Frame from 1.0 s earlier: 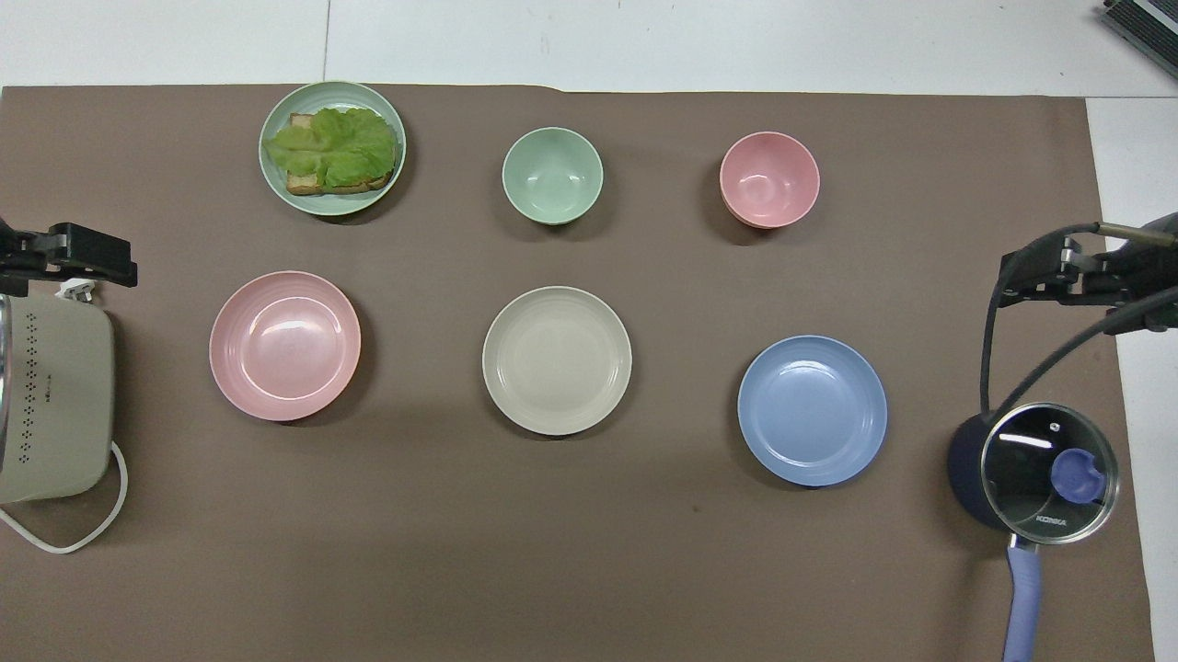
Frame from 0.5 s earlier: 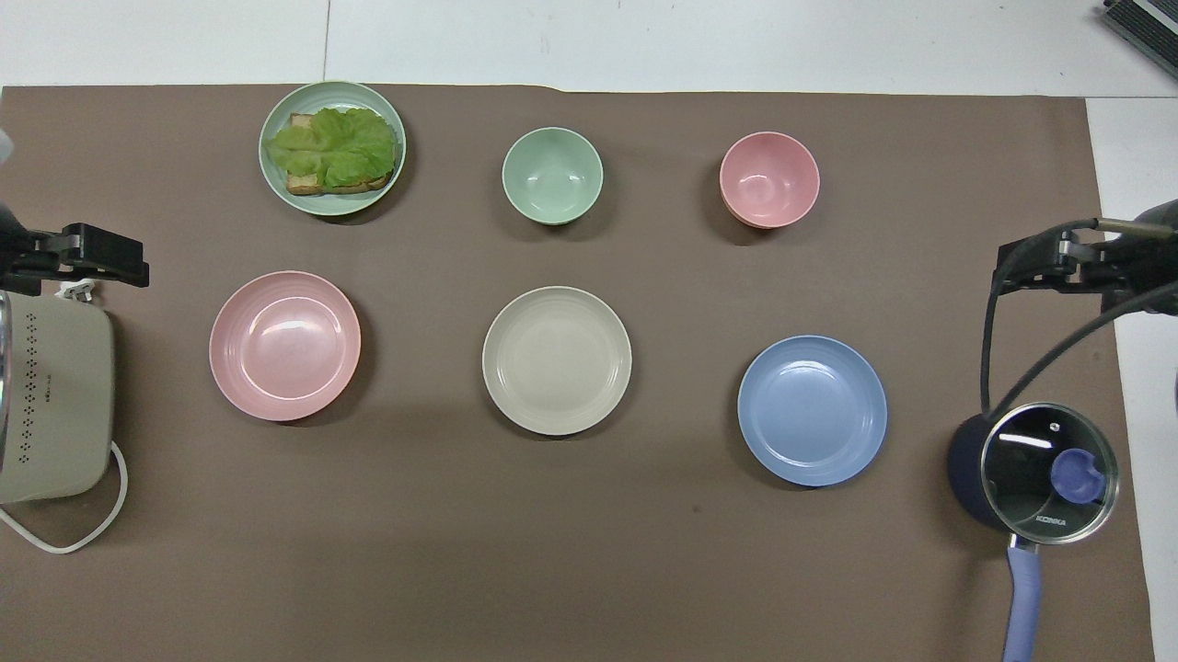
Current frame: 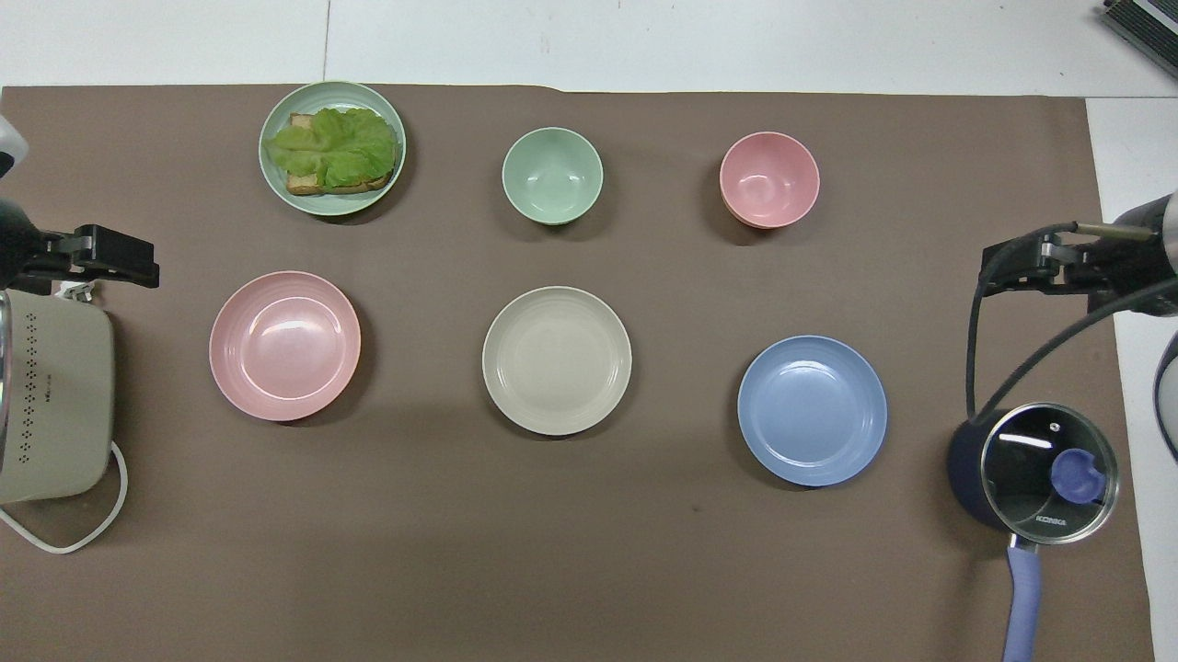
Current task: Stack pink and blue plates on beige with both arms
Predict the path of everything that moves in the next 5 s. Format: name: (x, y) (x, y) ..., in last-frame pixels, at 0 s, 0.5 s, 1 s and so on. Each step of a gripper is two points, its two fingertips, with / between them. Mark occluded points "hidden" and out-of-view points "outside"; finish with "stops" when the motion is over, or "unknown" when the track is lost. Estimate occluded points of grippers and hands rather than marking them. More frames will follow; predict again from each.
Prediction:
pink plate: (285, 346) (285, 346) (285, 346) (285, 346) (285, 349) (285, 364) (319, 347) (442, 338) (540, 353) (554, 359) (554, 360)
robot's left gripper: (145, 273)/(44, 282) (193, 305)/(110, 319) (252, 342)/(185, 357) (248, 376)/(184, 393) (229, 385)/(209, 391) (218, 385)/(214, 387) (206, 370)/(202, 372) (373, 361)/(369, 363) (477, 372)/(473, 373) (492, 361)/(460, 374) (358, 291)/(289, 320)
robot's right gripper: (1088, 302)/(983, 284) (1096, 302)/(990, 284) (1086, 301)/(981, 284) (1088, 302)/(983, 285) (1090, 304)/(985, 286) (1091, 303)/(986, 285) (1091, 304)/(987, 286) (1023, 299)/(935, 290) (938, 352)/(869, 348) (909, 392)/(864, 389) (887, 402)/(865, 401)

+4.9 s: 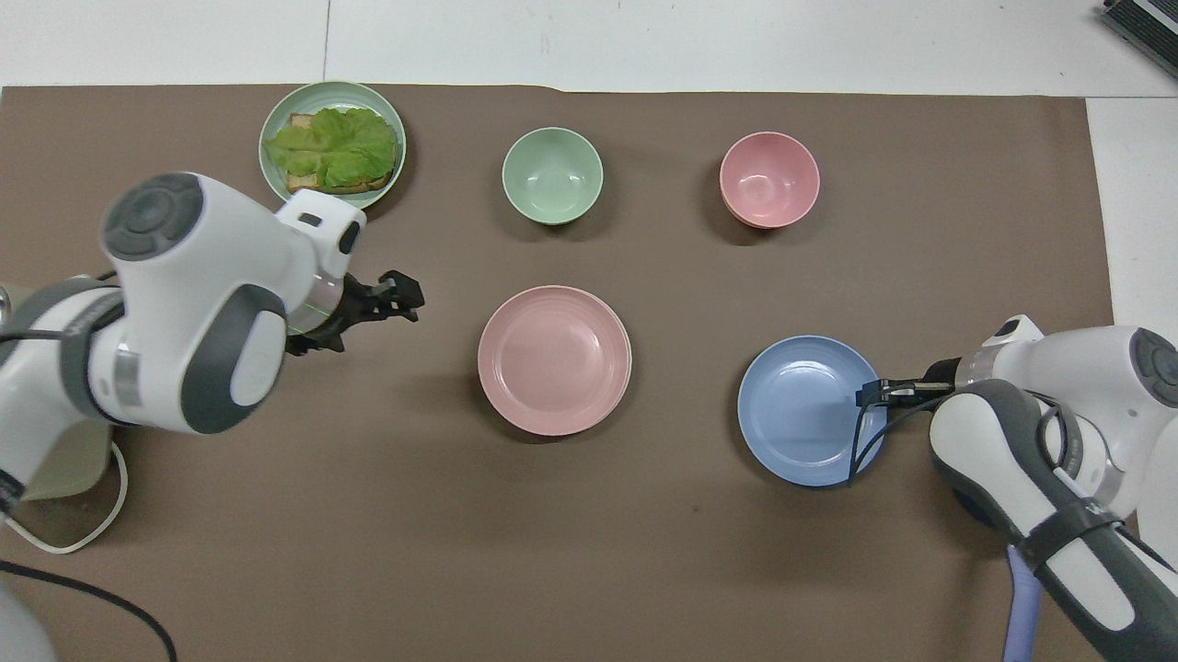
blue plate: (812, 410) (810, 394) (732, 335) (618, 340) (565, 348) (556, 356) stops
robot's left gripper: (411, 311)/(345, 340) (200, 260)/(117, 279) (103, 248)/(3, 259) (86, 248)/outside (86, 249)/outside (86, 249)/outside (87, 249)/outside (111, 249)/(7, 257) (136, 250)/(32, 254) stops
robot's right gripper: (892, 401)/(861, 399) (882, 396)/(879, 396) (814, 347)/(811, 347) (678, 346)/(675, 346) (636, 365)/(634, 364) (647, 367)/(616, 358) (695, 355)/(632, 337) (894, 331)/(819, 310) (1078, 334)/(979, 309) (1122, 311)/(1011, 295) (1110, 317)/(1001, 302)

